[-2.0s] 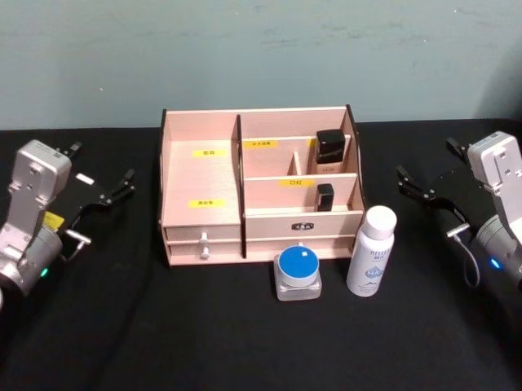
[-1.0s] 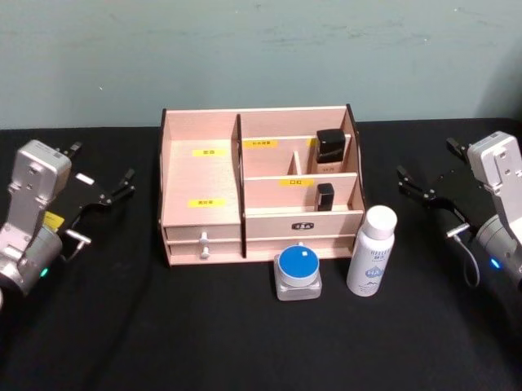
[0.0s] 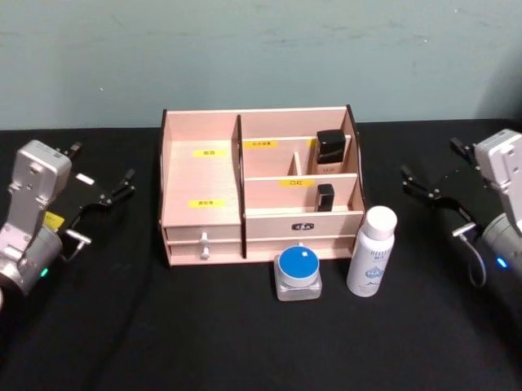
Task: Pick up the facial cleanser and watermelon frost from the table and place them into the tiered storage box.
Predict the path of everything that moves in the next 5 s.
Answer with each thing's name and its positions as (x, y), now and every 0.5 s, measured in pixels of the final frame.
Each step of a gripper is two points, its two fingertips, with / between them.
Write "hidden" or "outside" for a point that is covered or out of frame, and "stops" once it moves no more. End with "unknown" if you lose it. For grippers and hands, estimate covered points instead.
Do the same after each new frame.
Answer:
robot's right gripper: (408, 169)/(454, 143) (429, 158)/(480, 131) (422, 197)/(472, 165) (403, 244)/(449, 209) (393, 264)/(437, 231) (380, 268)/(422, 237) (368, 255)/(408, 225) (354, 253)/(393, 223) (346, 249)/(385, 218) (347, 249)/(386, 218) (351, 244)/(381, 221)

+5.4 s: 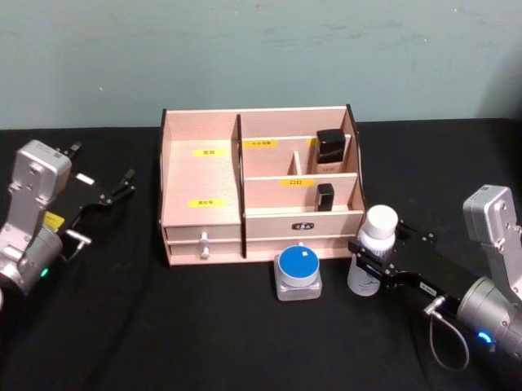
white bottle with white cap: (373, 251) (373, 249) (351, 215) (329, 180) (306, 142) (290, 125) (284, 125) (281, 130) (278, 141) (276, 151) (276, 154)
robot's right gripper: (354, 241)/(378, 223) (354, 239)/(378, 221) (339, 218)/(363, 197) (309, 171)/(333, 148) (286, 132)/(311, 112) (271, 115)/(295, 97) (265, 115)/(289, 98) (263, 118)/(287, 101) (259, 134)/(282, 117) (259, 147)/(281, 130) (259, 151)/(281, 134)

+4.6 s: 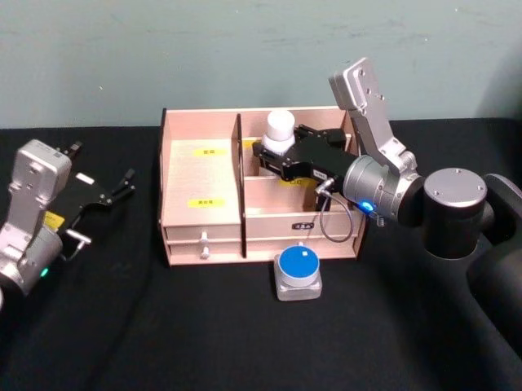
robot's right gripper: (259, 149)/(281, 132) (259, 151)/(281, 134) (254, 146)/(290, 121) (260, 123)/(300, 94) (280, 161)/(320, 126) (306, 251)/(346, 213) (314, 292)/(355, 257) (294, 295)/(334, 260) (286, 292)/(325, 258) stops

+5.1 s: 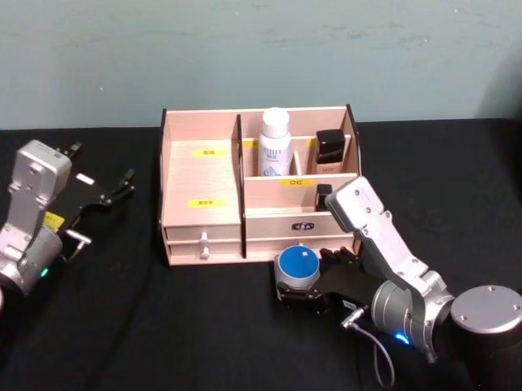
clear jar with blue lid: (298, 273) (298, 273) (298, 273) (298, 273) (298, 273) (296, 270) (281, 252) (247, 216) (212, 194) (209, 182) (208, 179)
robot's right gripper: (285, 288)/(325, 255) (284, 283)/(324, 250) (282, 280)/(322, 248) (283, 279)/(320, 250) (287, 276)/(316, 253) (286, 275)/(315, 252) (273, 258)/(302, 232) (234, 215)/(265, 188) (201, 197)/(231, 170) (198, 184)/(228, 159) (195, 175)/(225, 152)

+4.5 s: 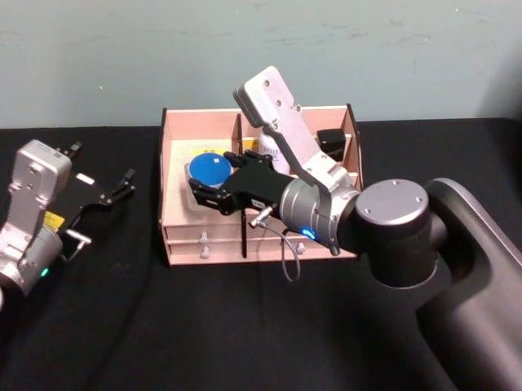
robot's right gripper: (198, 184)/(228, 159) (195, 175)/(225, 152) (195, 176)/(225, 153) (191, 179)/(230, 150) (196, 164)/(239, 130) (255, 137)/(308, 105) (355, 119)/(414, 101) (381, 146)/(437, 132) (382, 154)/(438, 141) stops

